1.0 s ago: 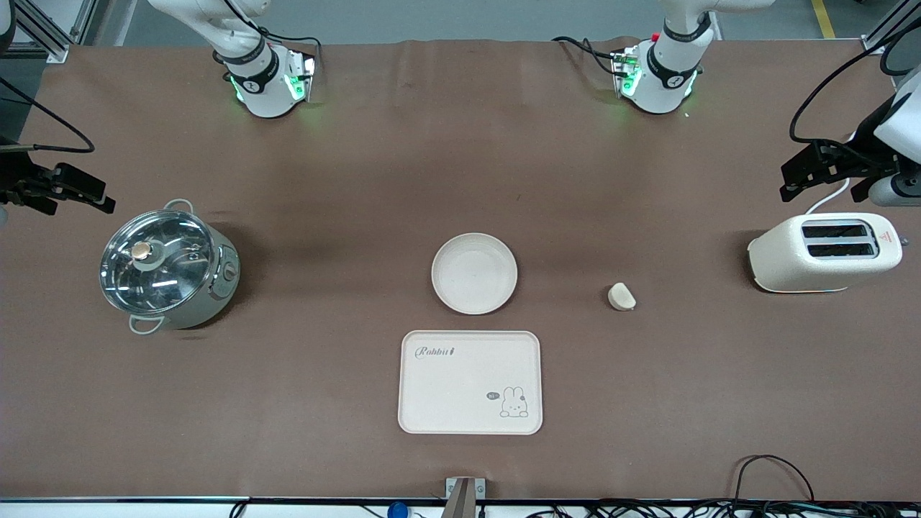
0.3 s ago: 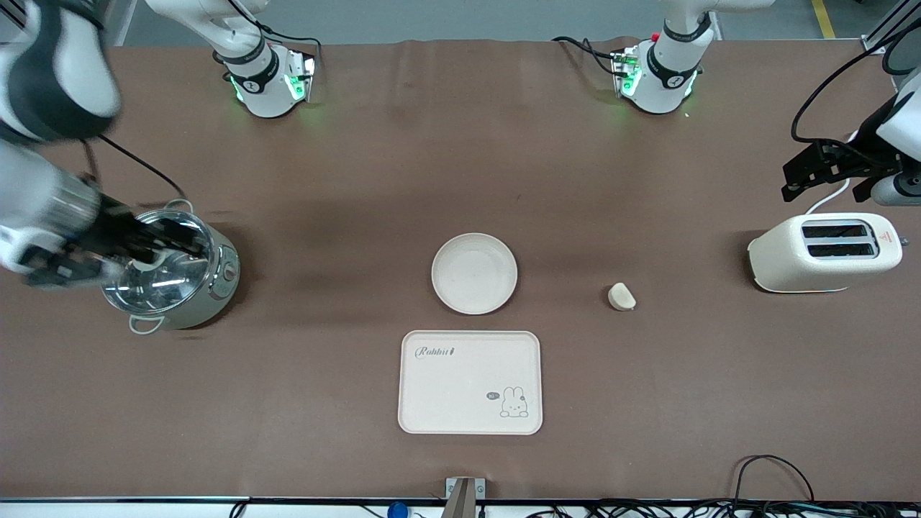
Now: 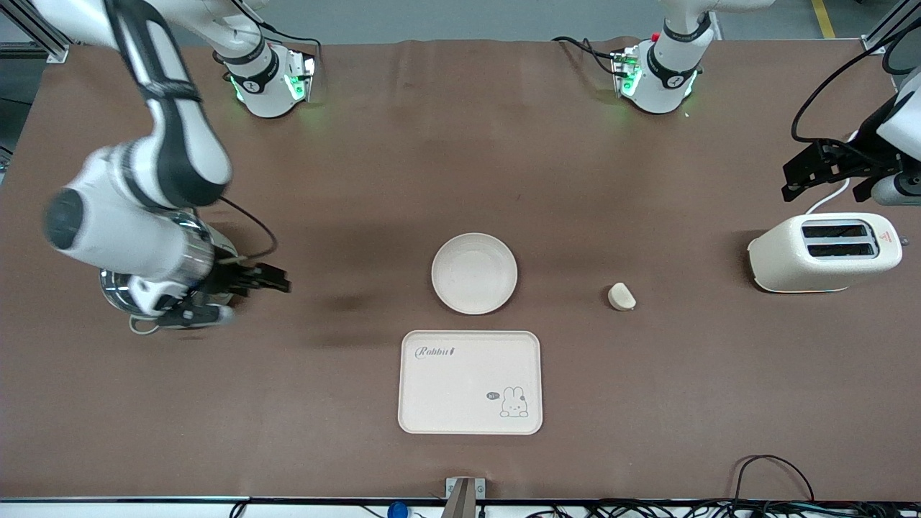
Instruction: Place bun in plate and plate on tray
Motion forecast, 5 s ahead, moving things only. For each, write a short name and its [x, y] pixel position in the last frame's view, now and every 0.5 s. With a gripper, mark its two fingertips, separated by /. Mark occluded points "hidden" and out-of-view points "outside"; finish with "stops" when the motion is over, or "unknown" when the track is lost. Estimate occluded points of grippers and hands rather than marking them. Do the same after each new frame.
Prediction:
round cream plate: [475, 273] [475, 273] [475, 273] [475, 273] [475, 273] [475, 273] [475, 273] [475, 273] [475, 274] [473, 281] [467, 302]
small pale bun: [622, 296] [622, 296] [622, 296] [622, 296] [622, 296] [622, 296] [622, 296] [567, 292] hidden hidden [467, 314]
robot's left gripper: [787, 197]/[852, 197] [787, 197]/[852, 197] [778, 200]/[841, 200] [666, 262]/[714, 263] [610, 295]/[649, 297] [605, 295]/[639, 297] [614, 297]/[623, 298] [550, 285]/[553, 285] [488, 274]/[494, 273] [476, 285]/[505, 279] [486, 289]/[525, 282]
robot's right gripper: [247, 292]/[286, 287] [351, 296]/[389, 295] [409, 280]/[445, 278] [410, 280]/[446, 279] [410, 280]/[445, 280] [408, 281]/[443, 280] [412, 280]/[448, 279] [423, 277]/[446, 276] [435, 277]/[437, 277] [432, 281]/[433, 281] [427, 297]/[428, 297]

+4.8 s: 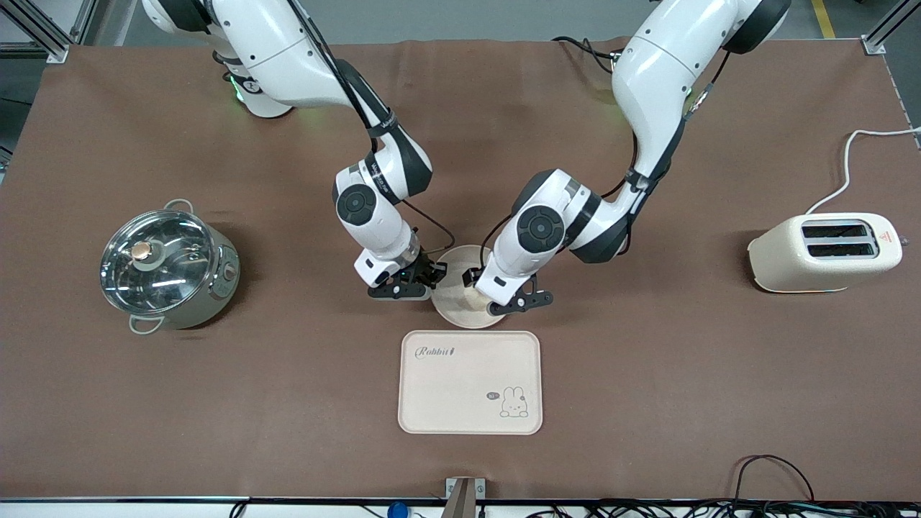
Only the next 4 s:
round cream plate: [471, 286] [463, 320] [459, 375] [457, 384] [456, 393] stops
small pale bun: [475, 295] [459, 335] [455, 389] [453, 398] [451, 406] stops
robot's left gripper: [474, 283]/[512, 276] [553, 303]/[598, 299] [712, 255]/[770, 256] [758, 197]/[821, 195] [749, 195]/[811, 195] [751, 196]/[813, 194] [756, 196]/[819, 194] stops
robot's right gripper: [431, 286]/[433, 286] [419, 316]/[420, 316] [414, 369]/[416, 369] [412, 391]/[414, 391] [418, 374]/[443, 378] [391, 361]/[425, 366] [232, 316]/[275, 323] [55, 224]/[111, 228] [11, 163]/[74, 166]

